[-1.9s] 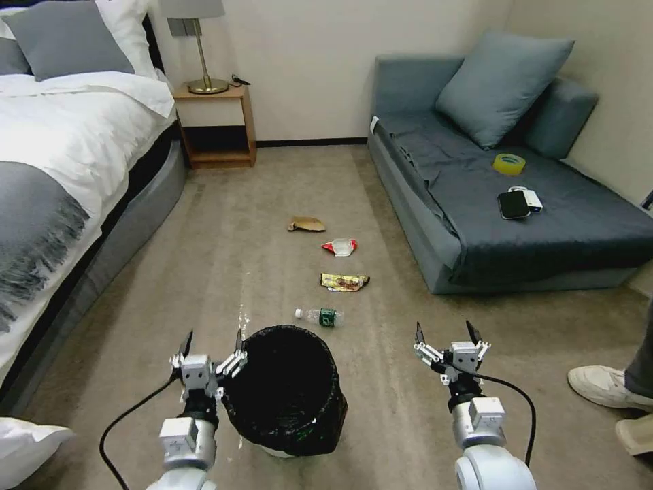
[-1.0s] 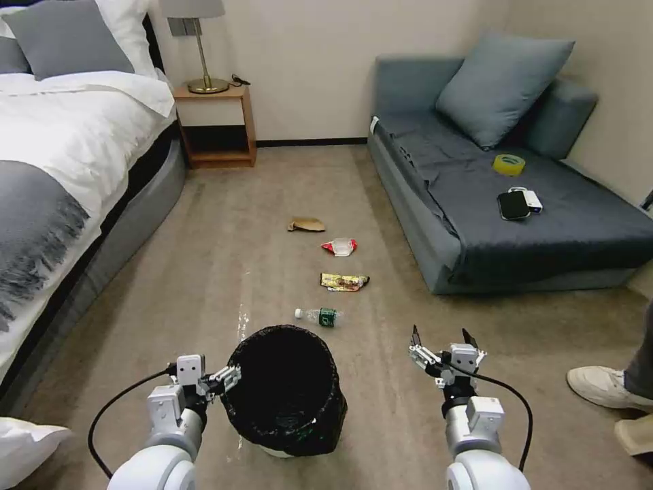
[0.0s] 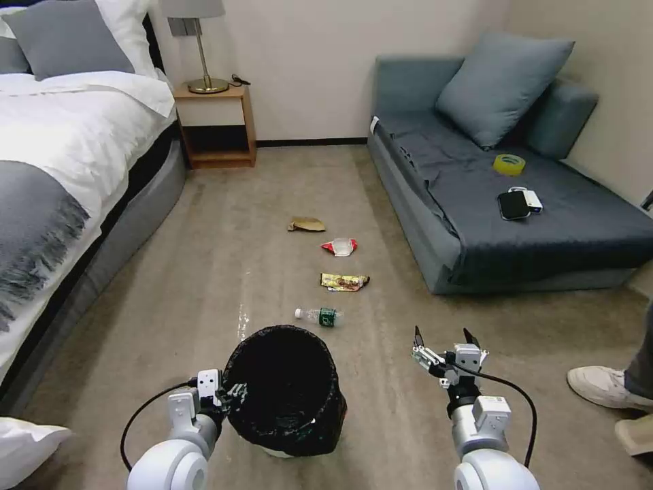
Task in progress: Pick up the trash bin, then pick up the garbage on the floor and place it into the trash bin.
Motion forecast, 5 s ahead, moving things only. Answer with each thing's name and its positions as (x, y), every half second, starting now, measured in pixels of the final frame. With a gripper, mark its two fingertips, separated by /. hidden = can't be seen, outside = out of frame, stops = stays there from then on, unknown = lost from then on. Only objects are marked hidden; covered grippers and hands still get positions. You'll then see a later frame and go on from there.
black-lined trash bin: (284, 391) (286, 396) (268, 381) (244, 363) (234, 357) (228, 354) (225, 352) stops
clear plastic bottle with green label: (320, 317) (320, 317) (320, 317) (320, 317) (320, 318) (320, 328) (320, 365) (319, 412) (319, 440) (319, 451) (319, 451)
yellow snack wrapper: (344, 282) (344, 282) (344, 282) (344, 282) (344, 283) (344, 291) (347, 319) (349, 355) (351, 376) (352, 385) (352, 385)
red and white wrapper: (341, 247) (341, 247) (341, 247) (341, 247) (341, 248) (341, 254) (342, 276) (344, 302) (345, 317) (345, 324) (345, 324)
robot's left gripper: (224, 383)/(245, 380) (237, 380)/(239, 380) (222, 365)/(223, 365) (193, 352)/(195, 351) (182, 346)/(184, 346) (177, 344)/(179, 343) (173, 343)/(175, 343) (168, 342)/(170, 341) (164, 345)/(166, 344) (173, 353)/(175, 352) (176, 345)/(178, 345)
robot's right gripper: (466, 333)/(418, 331) (462, 333)/(415, 330) (462, 325)/(413, 323) (451, 325)/(402, 328) (444, 329)/(397, 333) (443, 330)/(395, 334) (443, 329)/(395, 333) (441, 329)/(394, 333) (410, 336)/(368, 349) (387, 378)/(354, 403) (372, 385)/(352, 417)

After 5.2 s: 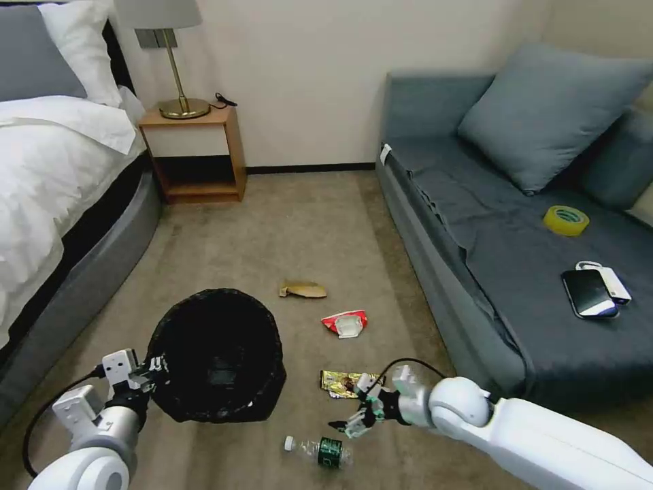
black-lined trash bin: (216, 355) (192, 359) (171, 361) (161, 363) (166, 364) (171, 364) (179, 364) (186, 364) (194, 364) (190, 363) (187, 361)
clear plastic bottle with green label: (319, 451) (319, 451) (319, 451) (321, 435) (324, 393) (327, 352) (277, 349) (213, 355) (149, 361) (167, 369) (186, 377)
robot's left gripper: (164, 349)/(166, 348) (138, 356)/(140, 355) (104, 363)/(106, 362) (103, 362)/(105, 361) (103, 362)/(105, 361) (115, 364)/(117, 363) (124, 362)/(126, 361) (138, 360)/(140, 360) stops
robot's right gripper: (355, 389)/(336, 423) (336, 416)/(320, 454) (332, 433)/(318, 472) (334, 433)/(321, 466) (332, 443)/(327, 456) (331, 372)/(328, 377) (291, 288)/(287, 293) (202, 339)/(196, 347) (172, 368)/(167, 376) (193, 359)/(182, 377) (215, 339)/(189, 380)

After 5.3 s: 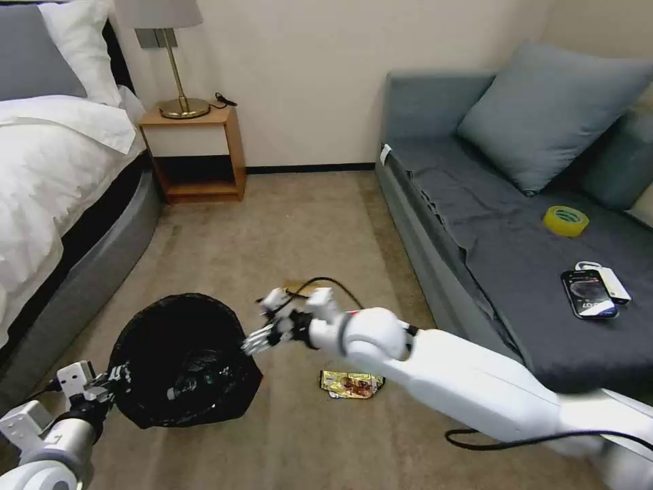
yellow snack wrapper: (352, 385) (352, 385) (351, 385) (349, 385) (348, 385) (339, 383) (331, 381) (322, 380) (317, 374) (321, 377) (334, 365)
robot's right gripper: (259, 303)/(230, 338) (352, 304)/(326, 330) (401, 354)/(379, 379) (399, 360)/(387, 392) (391, 356)/(382, 389) (383, 355)/(374, 387) (374, 359)/(367, 389) (359, 374)/(357, 386) (351, 380)/(350, 384) (355, 371)/(355, 372) (366, 344)/(366, 344)

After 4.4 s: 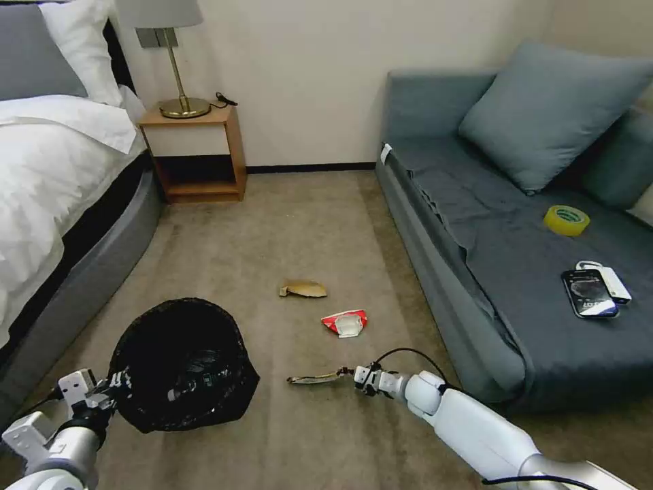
black-lined trash bin: (184, 364) (184, 363) (197, 361) (211, 359) (225, 357) (228, 358) (232, 359) (231, 359) (231, 358) (229, 357) (222, 356)
clear plastic bottle with green label: (196, 385) (196, 384) (207, 382) (219, 380) (231, 379) (234, 380) (237, 381) (237, 380) (237, 380) (237, 380) (231, 379)
yellow snack wrapper: (317, 378) (335, 373) (330, 337) (326, 300) (321, 264) (279, 305) (245, 340) (243, 348) (241, 356) (239, 364) (232, 369)
robot's left gripper: (128, 363)/(129, 362) (129, 360)/(131, 360) (139, 359)/(141, 358) (155, 356)/(156, 355) (174, 351)/(175, 350) (180, 350)/(181, 350) (181, 353)/(183, 352) (183, 351)/(185, 351) (184, 351)/(185, 350) (178, 352)/(180, 352) (169, 352)/(171, 351)
robot's right gripper: (353, 374)/(353, 374) (364, 351)/(364, 351) (371, 317)/(371, 317) (374, 279)/(374, 279) (342, 228)/(342, 228) (289, 239)/(289, 239) (259, 296)/(259, 297) (261, 323)/(257, 331) (269, 299)/(255, 330) (279, 264)/(254, 302) (338, 233)/(306, 264)

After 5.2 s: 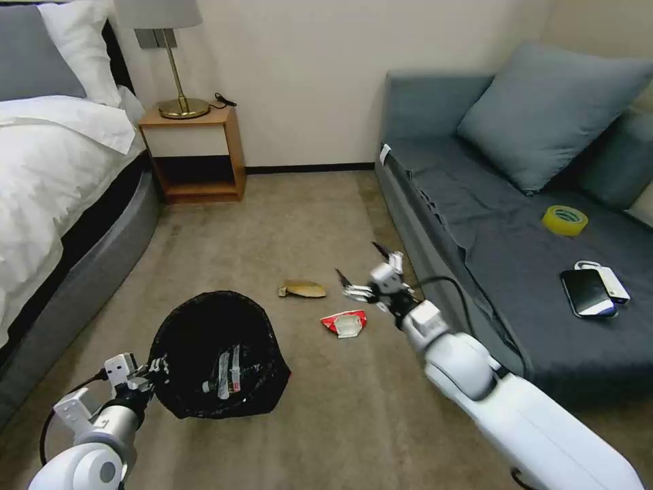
black-lined trash bin: (219, 355) (225, 349) (222, 346) (218, 346) (216, 345) (213, 346) (207, 345) (201, 345) (198, 344) stops
clear plastic bottle with green label: (229, 379) (233, 373) (229, 370) (225, 369) (222, 368) (220, 368) (215, 368) (209, 368) stops
yellow snack wrapper: (230, 372) (234, 366) (230, 363) (226, 363) (223, 363) (221, 363) (216, 363) (210, 362) (207, 362) stops
red and white wrapper: (345, 324) (345, 324) (345, 324) (345, 324) (345, 325) (345, 331) (345, 339) (345, 352) (347, 367) (348, 384) (350, 400)
robot's left gripper: (167, 351)/(169, 351) (170, 345)/(172, 344) (169, 340)/(170, 339) (163, 340)/(164, 339) (162, 339)/(164, 338) (158, 339)/(160, 338) (153, 340)/(155, 340) (146, 340)/(148, 339) (140, 340)/(142, 339) stops
robot's right gripper: (367, 240)/(331, 268) (425, 270)/(381, 291) (432, 280)/(386, 301) (425, 285)/(381, 307) (425, 287)/(381, 309) (423, 289)/(379, 311) (419, 290)/(376, 313) (418, 292)/(376, 315) (413, 294)/(371, 317) (411, 296)/(370, 319) (407, 299)/(366, 322)

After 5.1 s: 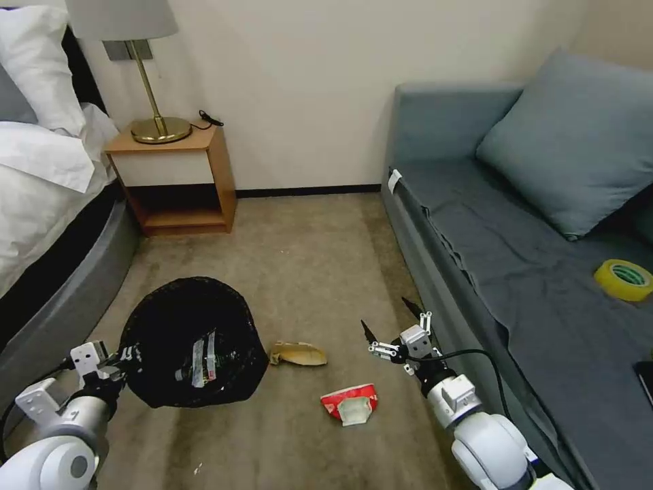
black-lined trash bin: (194, 342) (197, 343) (196, 346) (188, 347) (185, 347) (182, 347) (185, 346) (194, 347) (204, 347) stops
red and white wrapper: (350, 403) (351, 408) (351, 408) (351, 408) (351, 409) (351, 409) (352, 411) (353, 401) (345, 361) (307, 315) (268, 299)
robot's left gripper: (138, 338)/(140, 337) (144, 338)/(145, 337) (143, 339)/(144, 339) (131, 343)/(132, 342) (122, 344)/(124, 344) (125, 344)/(127, 344) (128, 343)/(130, 343) (138, 344)/(140, 343) (151, 343)/(152, 343) stops
robot's right gripper: (406, 300)/(365, 323) (387, 319)/(357, 348) (350, 343)/(333, 376) (352, 385)/(345, 421) (356, 392)/(349, 429) (356, 399)/(351, 424) (354, 408)/(353, 414) (353, 400)/(353, 400) (347, 358)/(347, 358) (319, 305)/(319, 305) (263, 297)/(262, 298)

